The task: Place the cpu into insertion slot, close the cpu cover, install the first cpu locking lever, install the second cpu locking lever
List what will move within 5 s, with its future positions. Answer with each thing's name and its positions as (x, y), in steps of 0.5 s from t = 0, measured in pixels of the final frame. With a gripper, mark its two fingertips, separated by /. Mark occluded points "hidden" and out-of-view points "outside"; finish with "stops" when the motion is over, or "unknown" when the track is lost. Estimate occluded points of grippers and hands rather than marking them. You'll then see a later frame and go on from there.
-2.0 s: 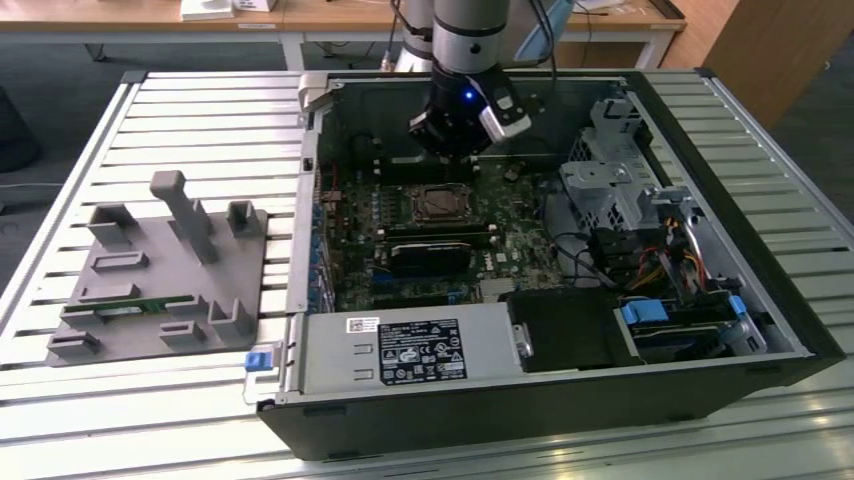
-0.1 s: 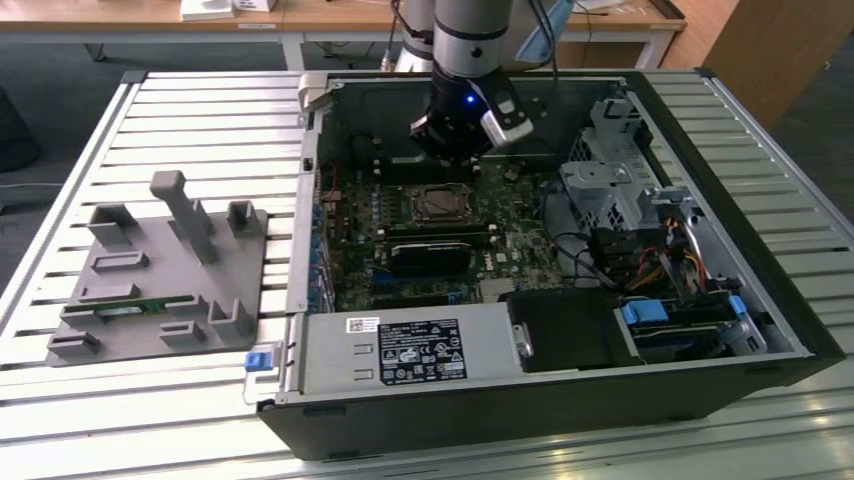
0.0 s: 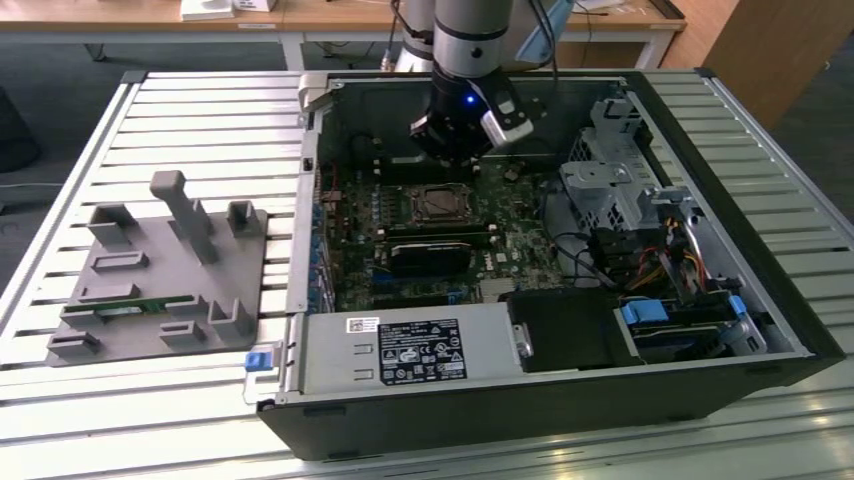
gripper: (452, 184)/(452, 184) (452, 185)/(452, 185) (453, 188)/(452, 188) (453, 191)/(453, 191) (454, 189)/(454, 189) (455, 179)/(455, 179) (456, 177)/(456, 177) (458, 182)/(457, 182) (460, 191)/(459, 191) (461, 200)/(461, 200) (461, 203)/(460, 203)

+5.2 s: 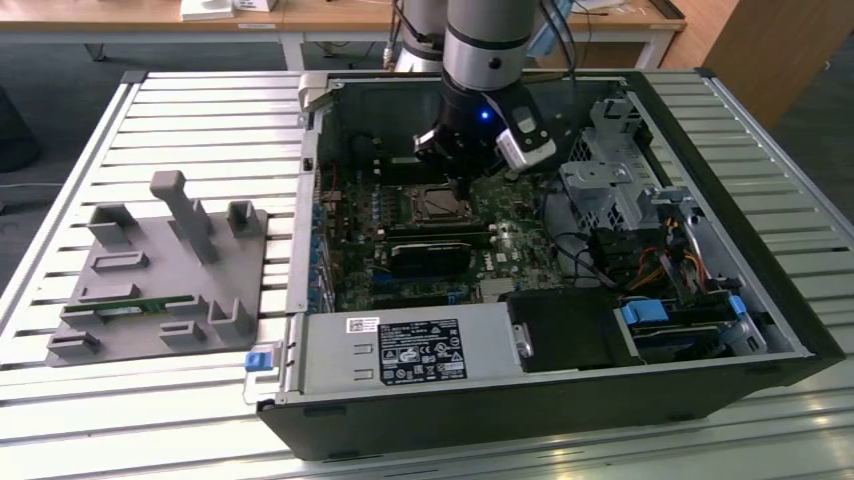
gripper: (460, 202)/(459, 202) (459, 198)/(458, 198) (459, 204)/(459, 204) (451, 207)/(450, 207) (445, 209)/(445, 209) (440, 211)/(440, 211) (435, 213)/(435, 213) (434, 218)/(433, 218) stops

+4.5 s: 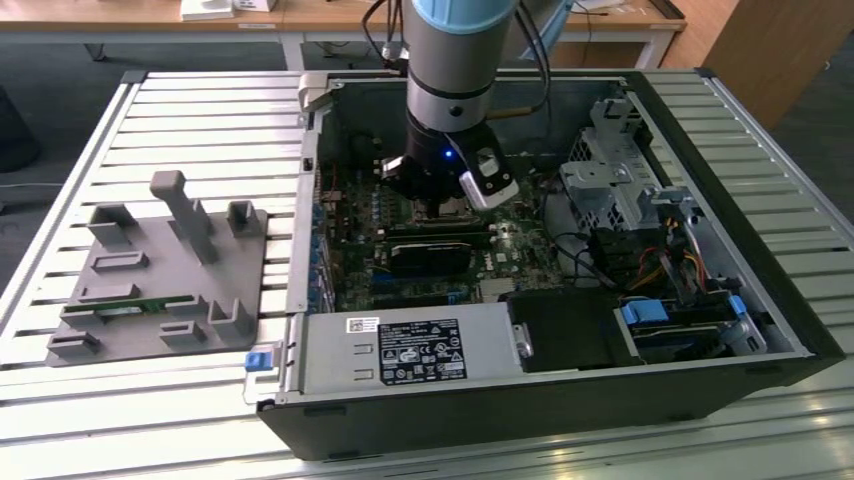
gripper: (431, 219)/(431, 219) (428, 222)/(428, 222) (427, 225)/(426, 225) (426, 228)/(426, 228) (426, 229)/(426, 229) (426, 229)/(425, 229) (424, 231)/(423, 231) (419, 231)/(419, 231) stops

